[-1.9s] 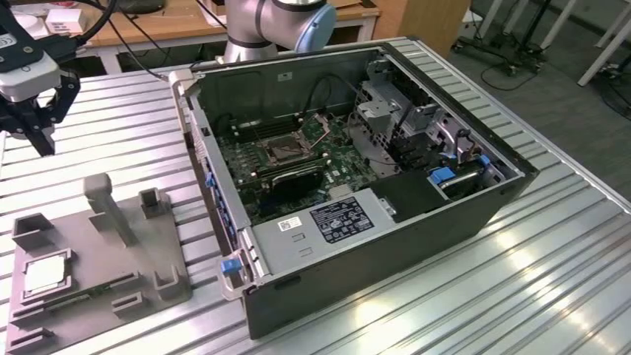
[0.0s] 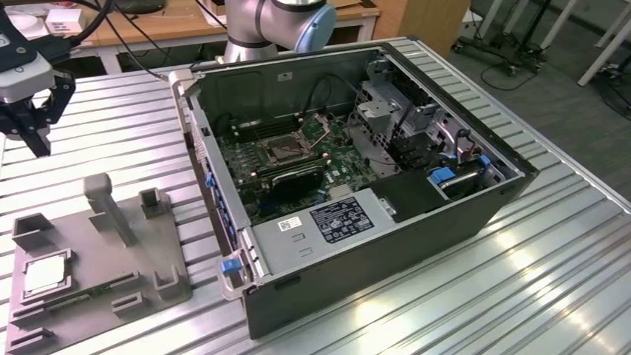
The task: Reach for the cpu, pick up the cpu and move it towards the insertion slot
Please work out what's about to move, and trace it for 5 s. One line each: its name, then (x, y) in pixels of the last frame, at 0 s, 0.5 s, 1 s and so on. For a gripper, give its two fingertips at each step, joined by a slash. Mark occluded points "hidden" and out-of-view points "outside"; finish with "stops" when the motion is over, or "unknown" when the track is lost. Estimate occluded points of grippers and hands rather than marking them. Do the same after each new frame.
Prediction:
black robot gripper: (40, 157)/(47, 155) (39, 157)/(46, 155) (38, 157)/(45, 155) (36, 157)/(43, 155) (35, 158)/(42, 156) (34, 158)/(41, 156) (33, 159)/(39, 157) (31, 159)/(38, 157) stops

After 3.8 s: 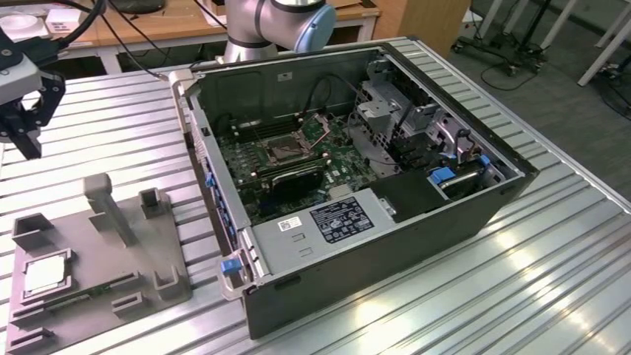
black robot gripper: (31, 159)/(37, 157) (29, 159)/(36, 157) (28, 160)/(35, 158) (27, 160)/(33, 158) (25, 161)/(32, 159) (24, 161)/(31, 159) (22, 161)/(29, 159) (21, 162)/(28, 160) (19, 162)/(26, 160) stops

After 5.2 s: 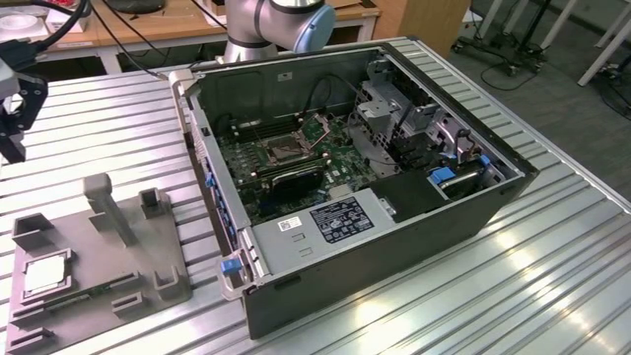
black robot gripper: (14, 163)/(21, 161) (12, 163)/(19, 161) (10, 164)/(17, 162) (8, 164)/(16, 162) (6, 165)/(14, 163) (4, 165)/(11, 163) (2, 166)/(9, 164) (0, 166)/(6, 164) (0, 166)/(4, 164) outside outside

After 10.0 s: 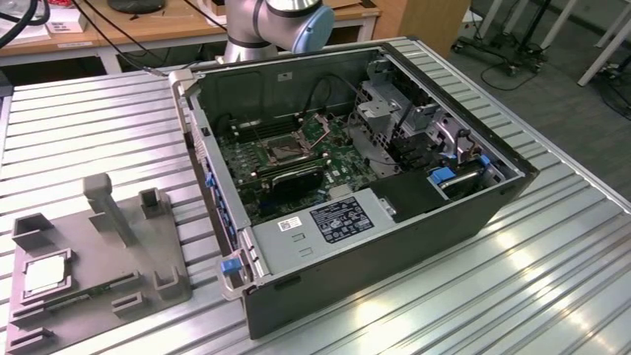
black robot gripper: outside outside outside outside outside (0, 216)/(5, 214) (4, 214)/(9, 213) (12, 212)/(17, 210) (14, 211)/(19, 209) stops

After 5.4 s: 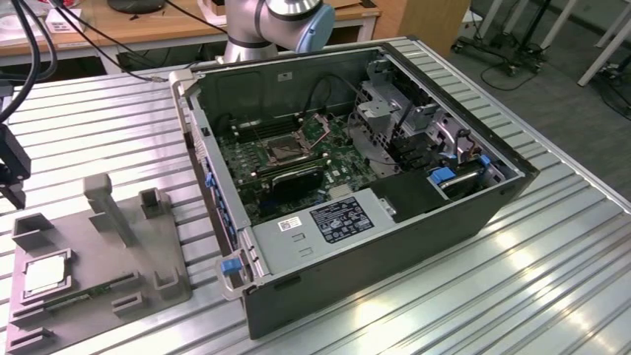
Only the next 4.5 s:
black robot gripper: (19, 209)/(24, 207) (20, 210)/(25, 208) (21, 210)/(26, 208) (23, 212)/(28, 209) (24, 213)/(29, 211) (25, 214)/(30, 212) stops

